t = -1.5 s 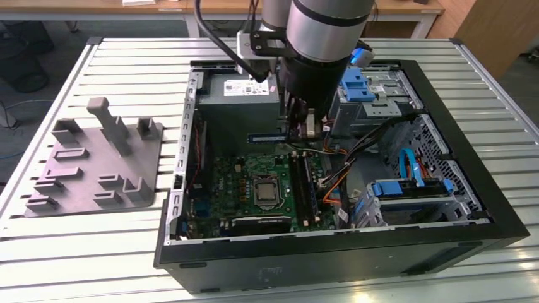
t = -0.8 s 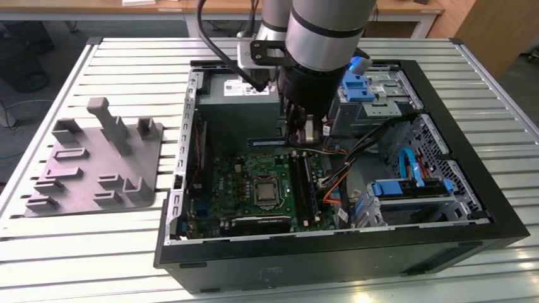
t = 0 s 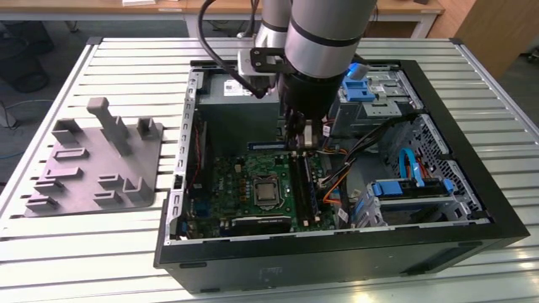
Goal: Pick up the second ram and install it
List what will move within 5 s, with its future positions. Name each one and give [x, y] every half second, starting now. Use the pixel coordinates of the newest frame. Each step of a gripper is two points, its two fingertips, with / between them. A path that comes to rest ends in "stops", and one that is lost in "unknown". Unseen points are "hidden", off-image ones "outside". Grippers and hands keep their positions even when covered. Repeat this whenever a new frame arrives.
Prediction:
RAM stick: [287, 146] [287, 148] [287, 150] [287, 152] [287, 153] [287, 155] [287, 157] stops
gripper: [290, 149]/[290, 151] [290, 151]/[290, 153] [290, 153]/[290, 155] [289, 155]/[290, 157] [289, 156]/[289, 158] [289, 158]/[289, 160] [289, 159]/[289, 161] [288, 161]/[289, 163] [288, 163]/[289, 165] stops

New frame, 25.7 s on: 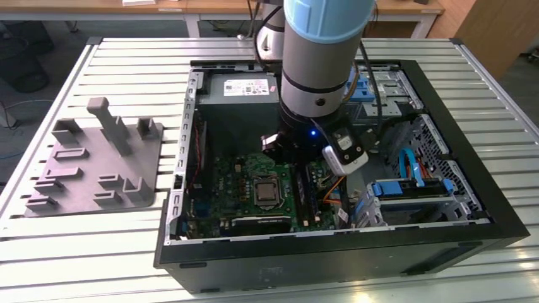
RAM stick: [302, 173] [301, 175] [300, 177] [300, 180] [301, 184] stops
gripper: [300, 174]/[297, 174] [299, 176]/[297, 176] [299, 178]/[297, 178] [299, 181]/[297, 182] [300, 187]/[298, 187] stops

